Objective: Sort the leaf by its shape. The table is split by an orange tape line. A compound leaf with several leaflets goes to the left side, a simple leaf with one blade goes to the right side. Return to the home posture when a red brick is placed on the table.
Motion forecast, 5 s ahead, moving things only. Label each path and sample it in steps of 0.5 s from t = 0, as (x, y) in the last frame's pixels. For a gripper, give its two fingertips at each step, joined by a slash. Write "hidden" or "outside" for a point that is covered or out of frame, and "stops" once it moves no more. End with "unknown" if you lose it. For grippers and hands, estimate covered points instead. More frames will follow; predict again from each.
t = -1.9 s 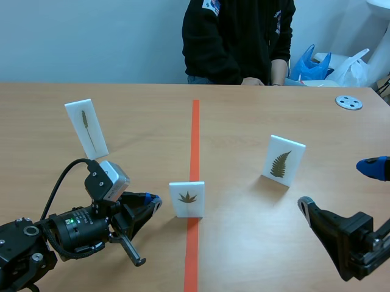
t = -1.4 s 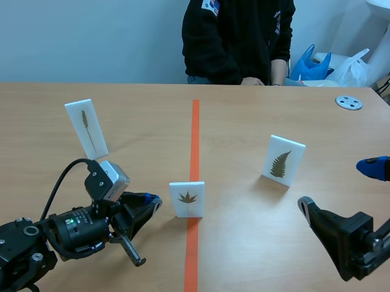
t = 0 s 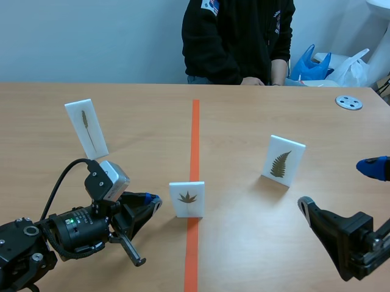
robot's left gripper: (159, 201)/(159, 201) (150, 198)/(150, 198) (106, 188)/(106, 188) (50, 167)/(50, 167) outside outside outside/(25, 161) outside/(37, 166) (8, 169)/(54, 202) (78, 182)/(111, 219) (114, 188)/(141, 226)

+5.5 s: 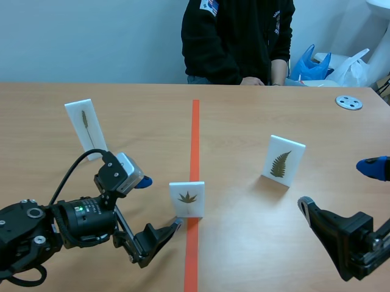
white card with maple leaf: (188, 200) (188, 200) (187, 198) (187, 196) (195, 184) (169, 150) (102, 131) (72, 139) (51, 155) (46, 169) (46, 171)
robot's left gripper: (152, 185)/(181, 218) (174, 186)/(202, 221) (181, 190)/(199, 210) (186, 195)/(187, 196) (197, 185)/(197, 185) (174, 148)/(174, 148) (105, 132)/(105, 132) (72, 138)/(72, 138) (50, 152)/(50, 152) (40, 169)/(45, 168) (14, 147)/(61, 145)

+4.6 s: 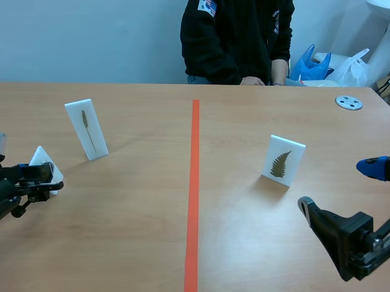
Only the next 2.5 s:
robot's left gripper: (34, 168)/(49, 166) (12, 133)/(61, 135) (37, 104)/(92, 122) (56, 168)/(110, 194) (58, 182)/(113, 205) (58, 180)/(113, 202)

